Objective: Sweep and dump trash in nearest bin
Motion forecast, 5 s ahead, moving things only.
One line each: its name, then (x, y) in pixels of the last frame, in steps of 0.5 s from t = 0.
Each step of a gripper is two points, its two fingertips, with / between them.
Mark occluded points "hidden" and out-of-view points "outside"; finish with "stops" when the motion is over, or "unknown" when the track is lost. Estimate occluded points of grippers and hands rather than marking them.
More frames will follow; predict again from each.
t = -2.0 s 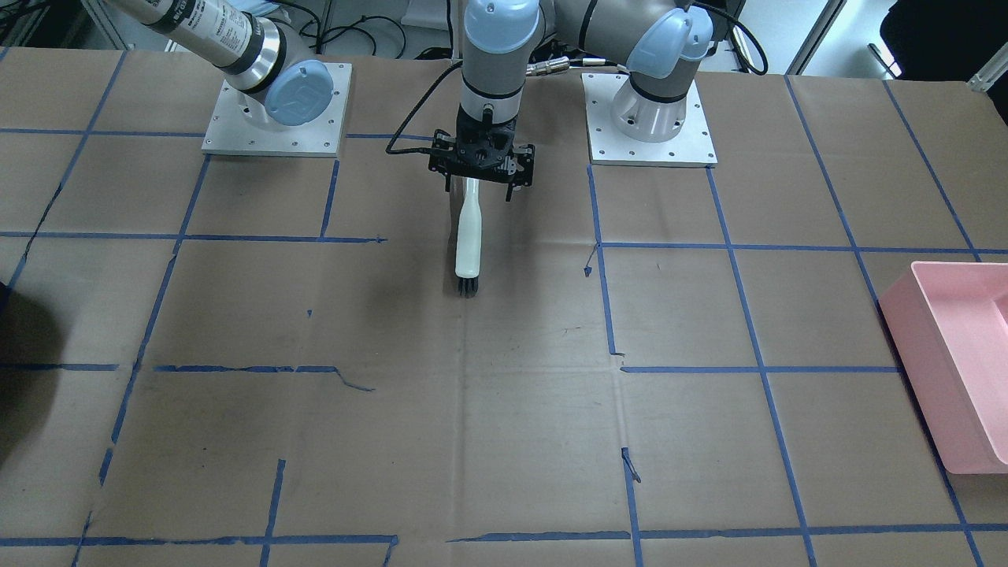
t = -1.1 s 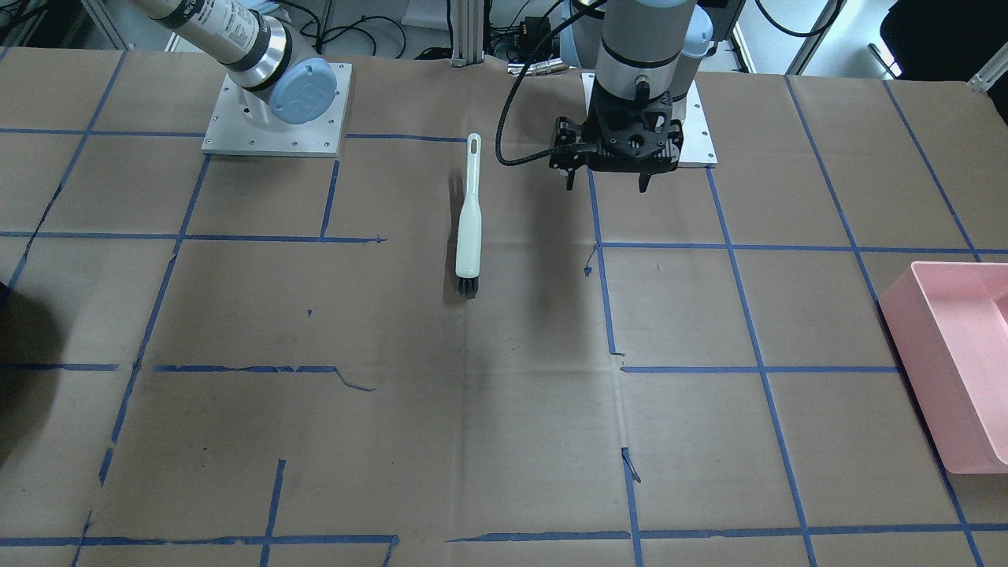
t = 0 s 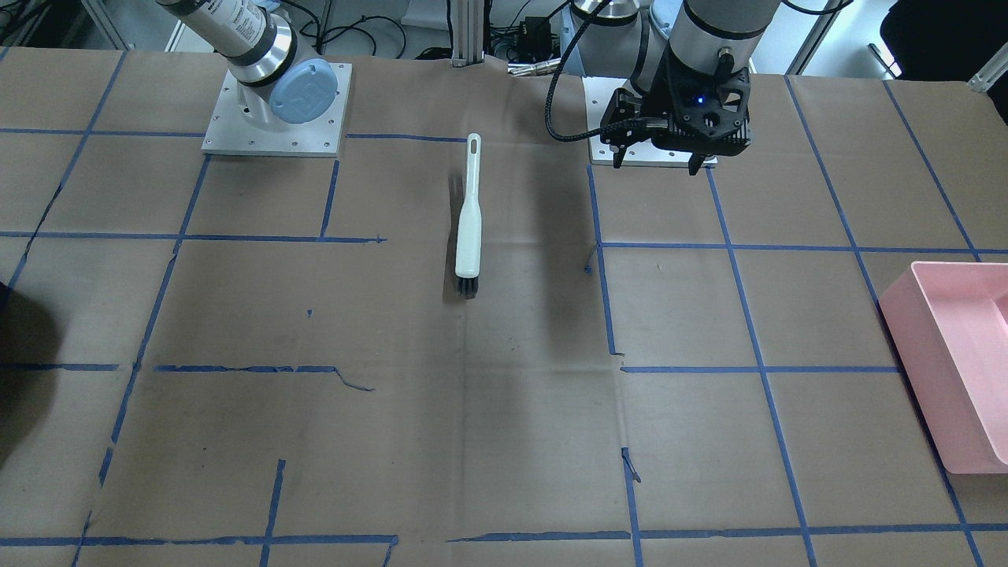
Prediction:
pale green dustpan: hidden hidden hidden hidden hidden hidden hidden hidden (35, 369) (133, 390) (259, 415)
robot's left gripper: (687, 171)/(618, 165) (692, 174)/(626, 170) (704, 173)/(638, 171) (700, 183)/(634, 177) (703, 190)/(636, 184) (704, 186)/(636, 180) (698, 185)/(629, 179) (692, 181)/(624, 174) stops
robot's right gripper: outside outside outside outside outside outside outside outside outside (108, 289)/(75, 301) (300, 311)/(274, 319)

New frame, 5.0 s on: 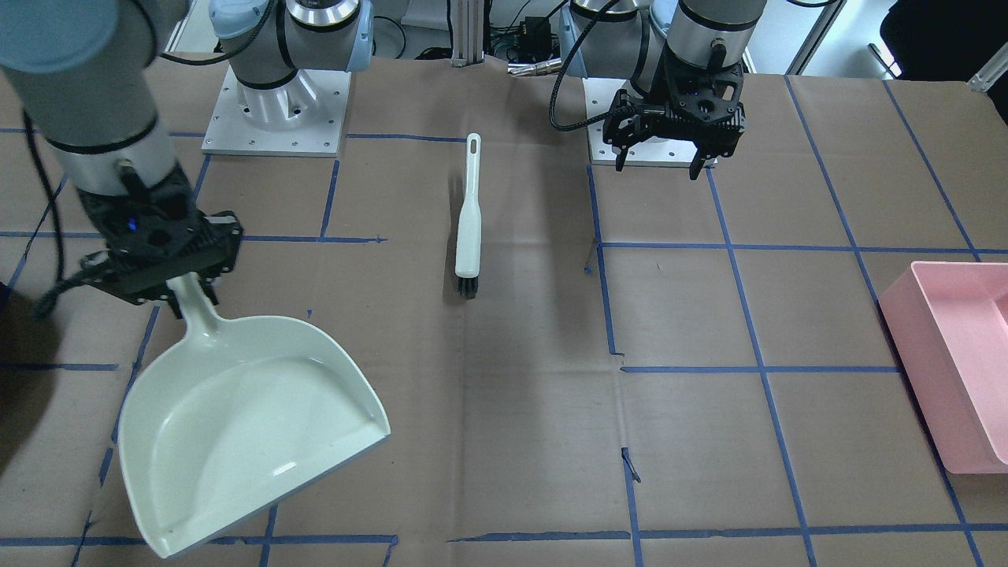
pale green dustpan: (244, 414) (399, 425) (441, 436) (466, 446) (475, 452) stops
robot's left gripper: (687, 175)/(620, 168) (694, 188)/(626, 181) (701, 194)/(631, 186) stops
robot's right gripper: (286, 309)/(259, 318) (397, 321)/(373, 326) (466, 343)/(444, 346) (478, 357)/(456, 359) (477, 363)/(456, 365) (476, 370)/(455, 371) (490, 365)/(432, 368) (458, 339)/(389, 340) (386, 304)/(310, 306) (291, 264)/(209, 268) (276, 221)/(195, 222)

